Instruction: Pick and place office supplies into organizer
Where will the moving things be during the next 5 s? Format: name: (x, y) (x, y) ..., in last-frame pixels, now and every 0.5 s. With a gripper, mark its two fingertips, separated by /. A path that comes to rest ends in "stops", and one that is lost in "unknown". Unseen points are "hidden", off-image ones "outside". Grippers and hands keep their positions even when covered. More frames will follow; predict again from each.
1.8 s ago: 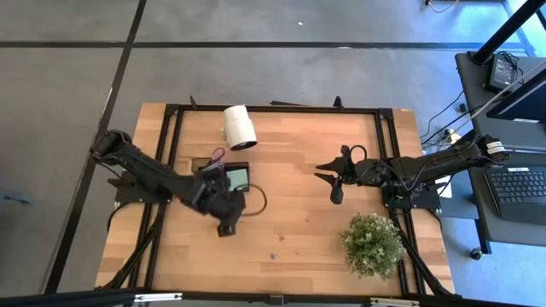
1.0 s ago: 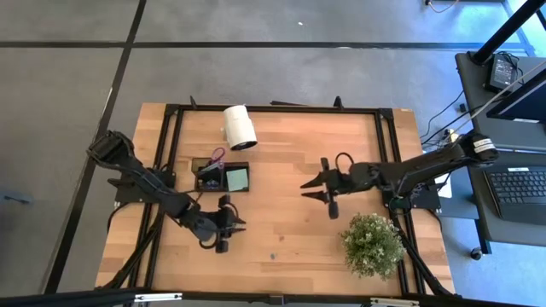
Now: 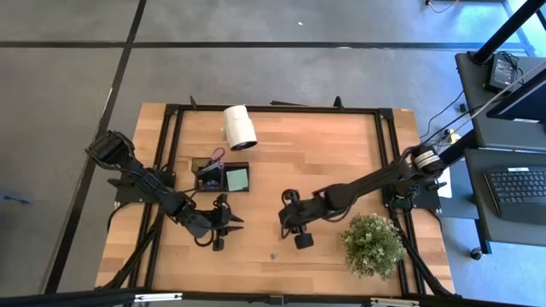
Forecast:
robot's right gripper: (282, 230)/(280, 223) (287, 234)/(286, 227) (287, 237)/(289, 232) (283, 241)/(285, 237) (277, 244)/(278, 242) (277, 248)/(280, 240) (279, 243)/(285, 236) (279, 242)/(285, 235) (279, 245)/(285, 238) (281, 249)/(287, 242) (281, 249)/(287, 242)

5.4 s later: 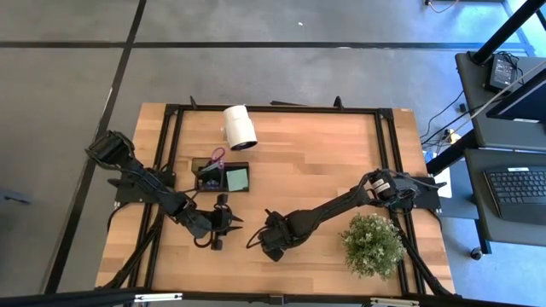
robot's left gripper: (243, 222)/(243, 227) (243, 222)/(243, 227) (243, 223)/(242, 229) (236, 230)/(235, 235) (234, 227)/(232, 232) (234, 227)/(232, 233) (230, 233)/(228, 239) (227, 238)/(225, 244) (227, 238)/(225, 244) (227, 238)/(225, 244) (225, 229)/(222, 234)
robot's right gripper: (284, 246)/(287, 243) (285, 242)/(287, 239) (285, 241)/(287, 238) (282, 239)/(284, 236) (262, 238)/(263, 235) (226, 222)/(227, 218) (222, 210)/(223, 206) (222, 207)/(223, 204) (224, 209)/(225, 206) stops

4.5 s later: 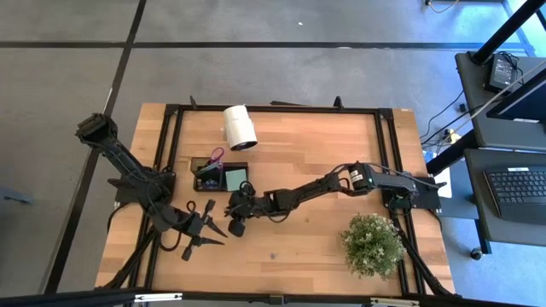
small pink binder clip: (224, 209) (224, 209) (224, 209) (224, 209) (224, 209) (224, 209) (224, 209) (224, 209) (223, 208) (221, 205) (214, 197)
robot's left gripper: (227, 238)/(225, 244) (225, 229)/(222, 234) (221, 217)/(219, 222) (223, 210)/(221, 213) (225, 207)/(223, 210) (225, 208)/(224, 211) (224, 209)/(224, 209) (224, 210)/(224, 210) (224, 210)/(224, 210) (222, 206)/(222, 206) (214, 197)/(214, 197)
robot's right gripper: (225, 212)/(226, 209) (225, 212)/(226, 209) (224, 213)/(226, 209) (225, 214)/(226, 210) (224, 214)/(226, 210) (224, 214)/(225, 210) (224, 214)/(225, 211) (224, 215)/(225, 211) (224, 218)/(225, 213) (231, 222)/(233, 212) (235, 220)/(238, 209)

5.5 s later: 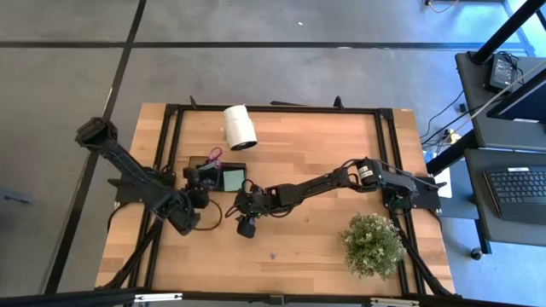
robot's left gripper: (209, 189)/(209, 189) (207, 181)/(207, 181) (205, 181)/(205, 184) (209, 187)/(209, 191) (229, 226)/(228, 230) (228, 232)/(227, 236) (227, 233)/(226, 237) (228, 233)/(226, 237) (228, 233)/(226, 237) (227, 233)/(226, 237) (217, 242)/(215, 246)
robot's right gripper: (236, 220)/(239, 209) (236, 220)/(239, 209) (236, 220)/(239, 209) (240, 225)/(242, 214) (260, 250)/(258, 237) (270, 270)/(265, 258) (270, 267)/(266, 255) (274, 265)/(270, 253) (274, 262)/(271, 254) (270, 257)/(269, 254) (241, 240)/(241, 237)

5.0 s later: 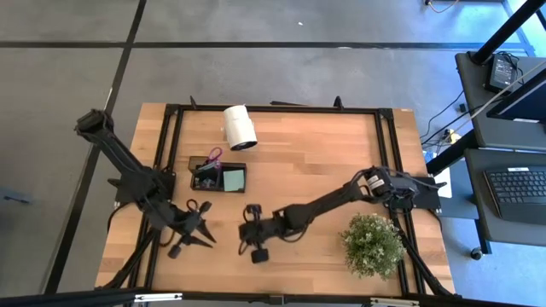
small blue binder clip: hidden (212, 195) (215, 200) (219, 205) (221, 208) (221, 208) (221, 208) (221, 208) (221, 208) hidden hidden
robot's left gripper: (217, 242)/(215, 246) (208, 245)/(205, 248) (209, 242)/(206, 246) (210, 238)/(208, 242) (210, 238)/(208, 242) (210, 238)/(208, 242) (211, 238)/(208, 242) (214, 232)/(210, 239) (222, 221)/(218, 230) (231, 197)/(231, 205) (234, 194)/(234, 202)
robot's right gripper: (241, 240)/(241, 237) (214, 203)/(214, 199) (213, 192)/(213, 190) (221, 208)/(221, 205) (221, 210)/(221, 205) (219, 211)/(219, 205) (243, 217)/(242, 209) (273, 194)/(273, 186) (299, 170)/(301, 163) (316, 156)/(318, 150) (315, 159)/(317, 153)

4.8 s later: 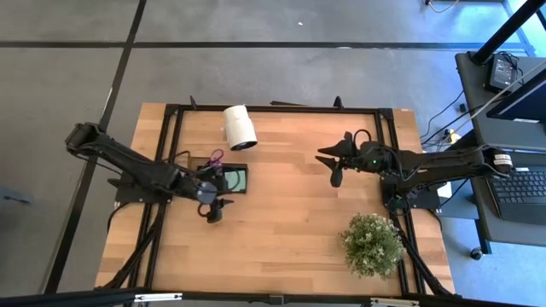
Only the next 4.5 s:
robot's left gripper: (232, 193)/(233, 201) (234, 193)/(235, 200) (234, 193)/(235, 199) (232, 203)/(232, 206) (231, 203)/(232, 209) (222, 203)/(226, 209) (219, 201)/(223, 206) (219, 203)/(222, 208) stops

